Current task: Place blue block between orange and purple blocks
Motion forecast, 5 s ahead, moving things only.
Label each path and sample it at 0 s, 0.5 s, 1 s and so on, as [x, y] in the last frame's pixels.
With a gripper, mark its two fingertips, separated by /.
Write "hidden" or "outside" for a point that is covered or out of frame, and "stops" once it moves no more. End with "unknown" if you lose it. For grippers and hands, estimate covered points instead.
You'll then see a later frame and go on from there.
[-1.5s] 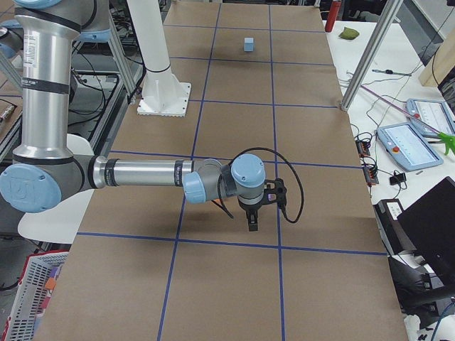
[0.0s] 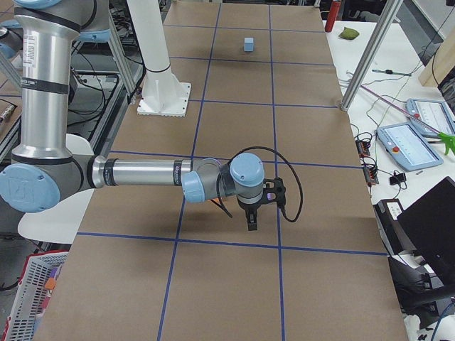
light blue block: [249, 44] [249, 44] [249, 44] [249, 44] [249, 44] [249, 44] [249, 44] [248, 45] [248, 45] [249, 49] [248, 61]
robot's left gripper: outside outside [252, 2]/[252, 7] [248, 23]/[250, 29] [247, 31]/[248, 39] [250, 35]/[250, 42] [250, 35]/[250, 43] [248, 38]/[249, 45] [247, 41]/[247, 46] [248, 41]/[249, 45] [247, 56]/[247, 60]

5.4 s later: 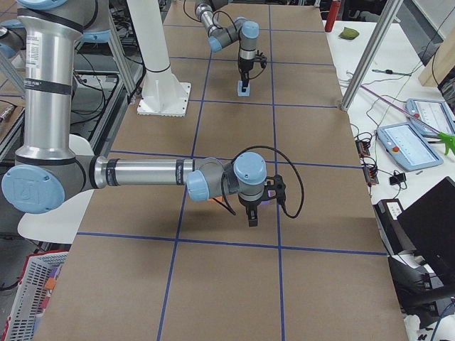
light blue block: [243, 88] [241, 106] [240, 114] stops
robot's left gripper: [242, 84]/[243, 90] [239, 105]/[239, 112] [240, 110]/[240, 118] [248, 100]/[248, 110] [250, 82]/[251, 90] [247, 63]/[247, 70] [244, 53]/[244, 59] stops
robot's right gripper: [249, 197]/[252, 220] [251, 194]/[254, 217] [251, 189]/[255, 212] [251, 186]/[256, 209] [255, 161]/[258, 182] [253, 121]/[253, 139] [242, 106]/[241, 121] [238, 106]/[237, 120] [239, 107]/[238, 121] [241, 109]/[240, 122] [242, 112]/[241, 121]

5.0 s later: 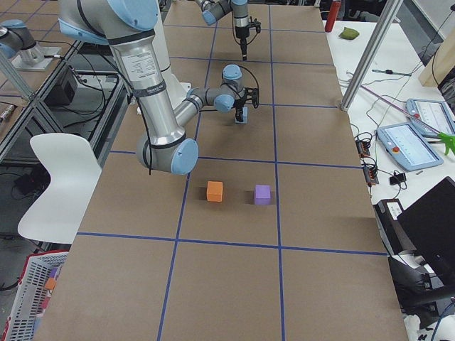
light blue block: [241, 115] [243, 126] [245, 138] [245, 154] [242, 175] [241, 190] [242, 191] stops
robot's right gripper: [242, 112]/[241, 121] [246, 112]/[245, 122] [245, 132]/[244, 142] [246, 153]/[246, 164] [243, 176]/[243, 188] [239, 186]/[239, 198] [241, 186]/[241, 198] stops

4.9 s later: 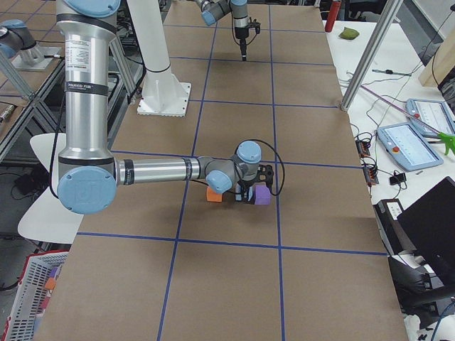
robot's left gripper: [243, 53]/[243, 60] [243, 53]/[243, 60] [243, 53]/[243, 60] [243, 53]/[243, 60] [244, 49]/[244, 55] [248, 29]/[247, 36] [257, 4]/[253, 10] outside stops
robot's right gripper: [244, 186]/[244, 198] [243, 186]/[243, 199] [243, 186]/[243, 200] [243, 181]/[243, 199] [245, 171]/[245, 191] [254, 183]/[253, 205] [258, 205]/[259, 229] [253, 215]/[254, 240] [251, 216]/[251, 241] [248, 202]/[250, 225] [247, 203]/[249, 226]

